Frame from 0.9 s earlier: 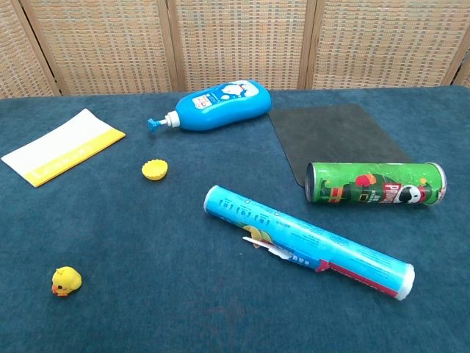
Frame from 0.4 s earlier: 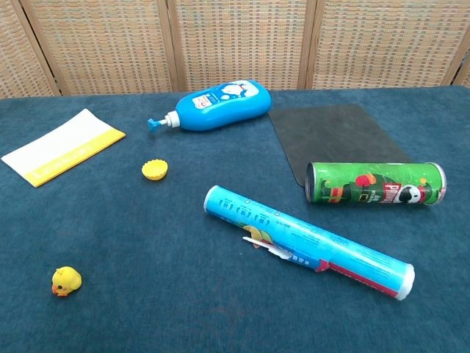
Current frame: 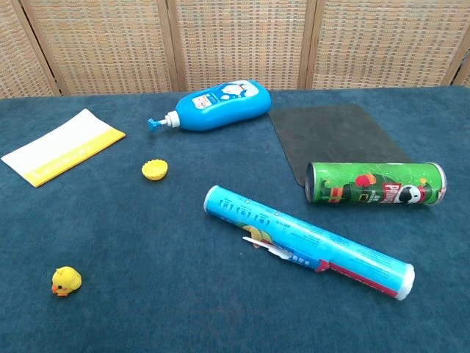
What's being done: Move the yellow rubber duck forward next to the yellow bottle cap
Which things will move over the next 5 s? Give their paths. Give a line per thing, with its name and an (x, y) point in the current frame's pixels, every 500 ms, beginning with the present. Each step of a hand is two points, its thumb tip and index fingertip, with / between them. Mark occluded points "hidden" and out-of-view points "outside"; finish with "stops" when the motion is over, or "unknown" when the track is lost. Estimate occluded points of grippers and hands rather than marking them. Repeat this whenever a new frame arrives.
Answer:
yellow rubber duck: (66, 281) (66, 281) (66, 281) (66, 281) (66, 281) (66, 282) (77, 253) (106, 184) (135, 164) (151, 163) (154, 166)
five-fingered robot hand: outside (0, 246)/(17, 197) (27, 273)/(59, 233) (39, 278)/(68, 248) (43, 286)/(70, 258) (51, 292)/(73, 267) (66, 263)/(83, 240) (98, 192)/(110, 174) (129, 170)/(137, 156) (144, 167)/(156, 146) (145, 165)/(166, 121)

